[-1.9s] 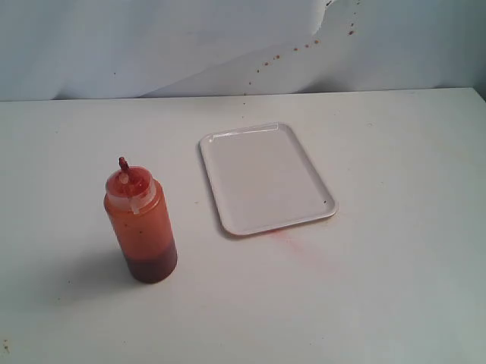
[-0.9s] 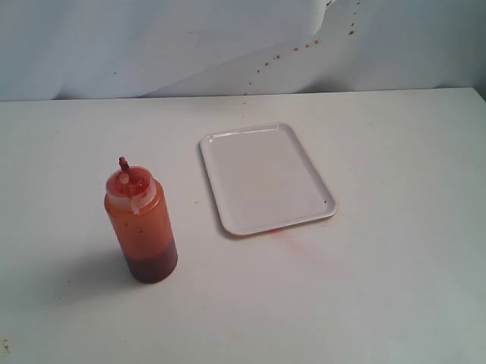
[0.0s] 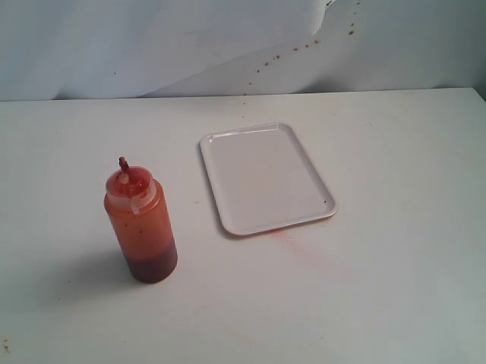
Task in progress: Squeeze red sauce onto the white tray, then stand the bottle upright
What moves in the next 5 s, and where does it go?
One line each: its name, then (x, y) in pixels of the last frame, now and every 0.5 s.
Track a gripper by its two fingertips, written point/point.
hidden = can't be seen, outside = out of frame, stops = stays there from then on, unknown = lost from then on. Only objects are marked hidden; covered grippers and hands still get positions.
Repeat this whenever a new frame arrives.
robot's left gripper: outside outside outside (95, 162)/(95, 162) (100, 192)/(100, 192) (62, 218)/(62, 218) (103, 274)/(103, 274) (95, 261)/(117, 288) (129, 242)/(153, 289) (139, 208)/(163, 256) (156, 212)/(180, 257)

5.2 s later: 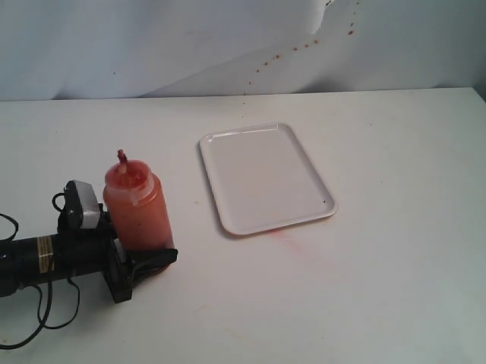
red sauce squeeze bottle: (139, 217) (141, 217) (141, 217) (141, 217) (141, 214) (128, 180) (119, 112) (141, 60) (154, 52) (179, 60) (199, 52)
robot's left gripper: (159, 216)/(178, 254) (163, 221)/(178, 254) (163, 221)/(178, 254) (163, 221)/(178, 254) (163, 221)/(178, 254) (157, 196)/(173, 232) (132, 102)/(165, 125) (146, 66)/(181, 88) (144, 70)/(178, 93) (146, 72)/(169, 109) outside/(160, 39)
robot's right gripper: outside outside outside outside outside outside outside outside outside (407, 42)/(407, 42) (392, 60)/(392, 60)

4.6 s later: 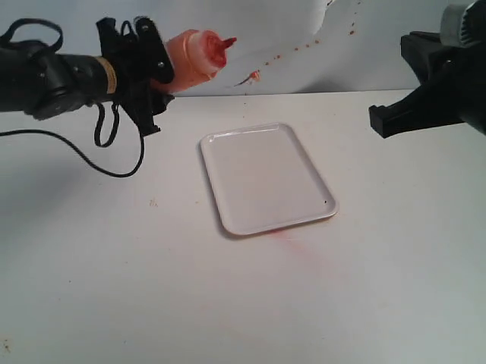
red sauce squeeze bottle: (185, 61) (203, 50) (221, 38) (223, 38) (223, 39) (224, 39) (226, 39) stops
robot's left gripper: (156, 53)/(173, 94) outside/(148, 31) outside/(188, 3) outside outside outside stops
robot's right gripper: (407, 43)/(407, 43) (391, 63)/(391, 63) outside (303, 32)/(359, 14) (288, 35)/(308, 31) (245, 52)/(261, 30) (213, 50)/(231, 31) (203, 47)/(216, 35) (203, 46)/(216, 35) (202, 46)/(216, 36) (197, 37)/(216, 27)

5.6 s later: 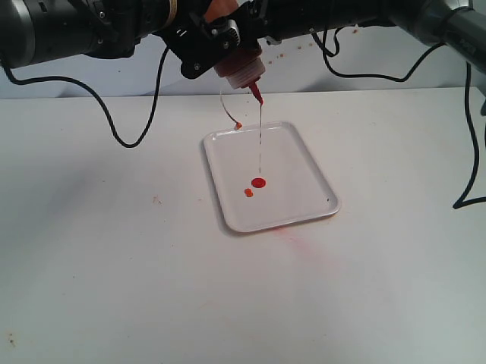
red sauce squeeze bottle: (229, 39) (230, 39) (230, 40) (227, 45) (223, 50) (206, 65) (176, 90) (142, 125) (155, 139) (200, 141) (246, 143)
robot's left gripper: outside/(192, 1) outside/(191, 1) outside/(190, 0) outside outside/(183, 20) outside/(149, 46) (148, 86)/(163, 135) (109, 123)/(143, 155) (150, 143)/(172, 172) (215, 148)/(229, 182) (252, 153)/(268, 185)
robot's right gripper: (201, 37)/(216, 28) (197, 33)/(224, 26) (245, 26)/(266, 19) (326, 38)/(326, 38) (362, 93)/(362, 93) (385, 132)/(385, 132) (373, 160)/(373, 160) (375, 139)/(375, 139) (370, 132)/(370, 132) (302, 147)/(306, 143) (246, 177)/(273, 142)

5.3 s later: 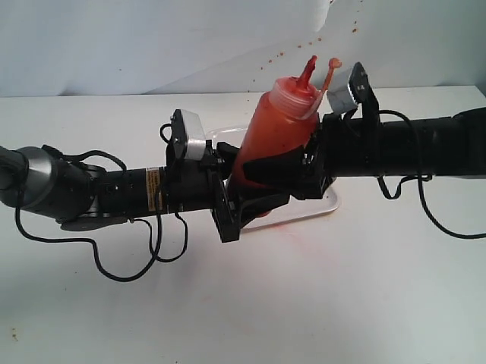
red sauce squeeze bottle: (273, 145) (273, 144) (273, 142) (273, 154) (272, 175) (235, 215) (175, 268) (178, 248) (180, 251) (182, 248) (184, 246)
robot's left gripper: (275, 161)/(292, 194) (276, 159)/(293, 192) (276, 153)/(301, 204) (266, 156)/(288, 209) (173, 134)/(194, 172) (138, 129)/(163, 153) stops
robot's right gripper: (244, 172)/(263, 143) (246, 166)/(264, 139) (247, 167)/(265, 140) (259, 171)/(281, 144) (258, 180)/(277, 152) (224, 244)/(228, 210) (166, 308)/(170, 259) (166, 283)/(176, 238) (169, 297)/(181, 227) (208, 242)/(231, 178) (234, 200)/(242, 177)

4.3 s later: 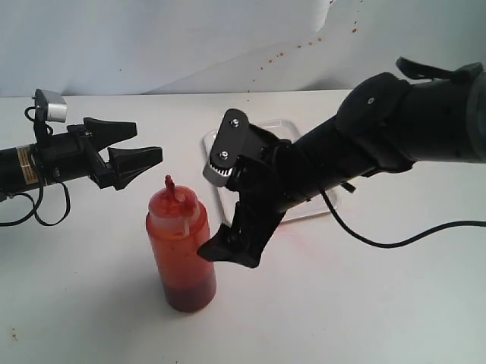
robot's left gripper: (139, 129)/(163, 152) (139, 129)/(163, 153) (140, 131)/(163, 155) (138, 130)/(139, 131) (53, 44)/(53, 44) outside outside outside stops
robot's right gripper: (202, 258)/(222, 191) (222, 213)/(236, 177) (304, 126)/(304, 126) (429, 65)/(429, 65) (384, 61)/(384, 61) (384, 71)/(384, 71) stops

